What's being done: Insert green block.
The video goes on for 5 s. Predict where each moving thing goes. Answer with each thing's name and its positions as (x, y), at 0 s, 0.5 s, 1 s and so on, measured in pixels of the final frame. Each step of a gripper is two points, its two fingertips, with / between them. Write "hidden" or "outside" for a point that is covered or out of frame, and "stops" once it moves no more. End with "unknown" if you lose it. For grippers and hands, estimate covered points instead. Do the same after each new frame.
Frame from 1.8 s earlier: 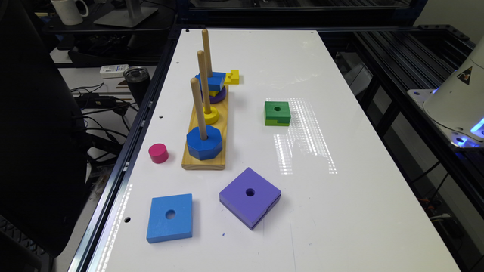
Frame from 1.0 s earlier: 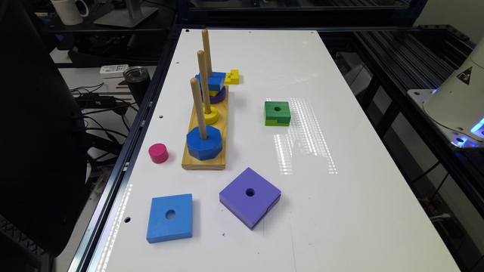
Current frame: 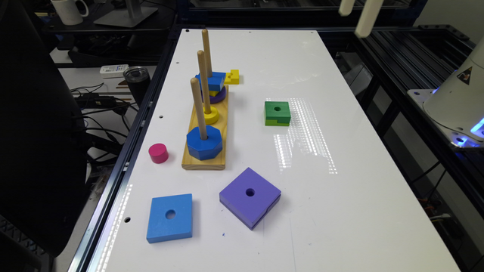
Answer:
white robot gripper: (361, 35)/(344, 14) (328, 68)/(316, 44) (302, 93)/(293, 68) (291, 103)/(284, 77) (290, 106)/(283, 80) (289, 111)/(283, 85) (288, 116)/(282, 91) (286, 125)/(281, 100) (284, 134)/(279, 108) stops

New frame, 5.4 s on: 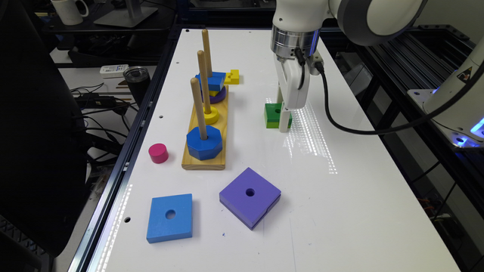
green square block: (278, 116) (278, 116) (278, 116) (278, 115) (278, 110) (280, 94) (285, 72) (291, 49) (294, 29) (296, 19) (295, 18)
white robot gripper: (284, 131)/(280, 111) (284, 131)/(280, 111) (284, 131)/(280, 111) (283, 130)/(280, 110) (282, 125)/(278, 106) (285, 109)/(281, 90) (291, 88)/(285, 69) (297, 66)/(290, 47) (301, 46)/(294, 27) (302, 36)/(294, 17) (302, 35)/(293, 16)

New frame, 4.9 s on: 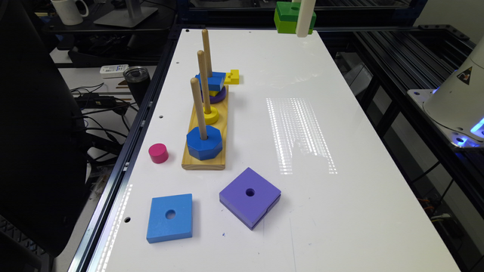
green square block: (295, 18) (295, 18) (296, 19) (292, 21) (280, 27) (258, 35) (233, 45) (210, 54) (196, 59) (191, 60) (192, 61)
white robot gripper: (302, 35)/(293, 16) (302, 35)/(294, 16) (302, 35)/(294, 17) (298, 39)/(291, 19) (286, 45)/(280, 24) (263, 55)/(259, 33) (237, 66)/(236, 43) (216, 76)/(216, 51) (201, 82)/(203, 57) (197, 84)/(199, 58) (198, 84)/(199, 58)

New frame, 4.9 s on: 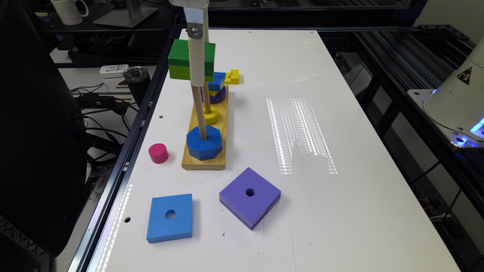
green square block: (192, 60) (192, 61) (192, 61) (191, 60) (191, 60) (192, 64) (192, 68) (192, 71) stops
white robot gripper: (197, 84)/(199, 58) (198, 84)/(200, 59) (198, 84)/(200, 59) (197, 83)/(199, 57) (197, 83)/(199, 57) (197, 87)/(199, 62) (197, 91)/(199, 65) stops

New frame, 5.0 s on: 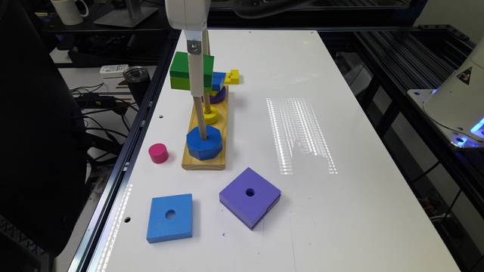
green square block: (191, 72) (191, 72) (191, 76) (191, 76) (191, 76) (191, 80) stops

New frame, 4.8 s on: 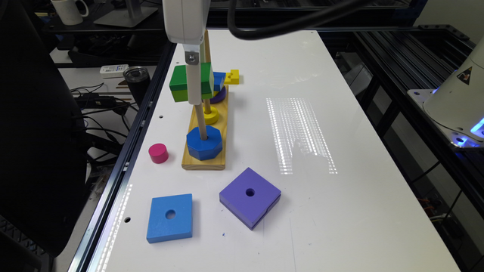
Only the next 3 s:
green square block: (191, 82) (193, 84) (193, 85) (193, 88) (194, 92) (195, 93) (203, 133)
white robot gripper: (194, 102)/(197, 77) (196, 105)/(198, 79) (197, 107)/(199, 81) (198, 110)/(200, 84) (198, 113)/(200, 88) stops

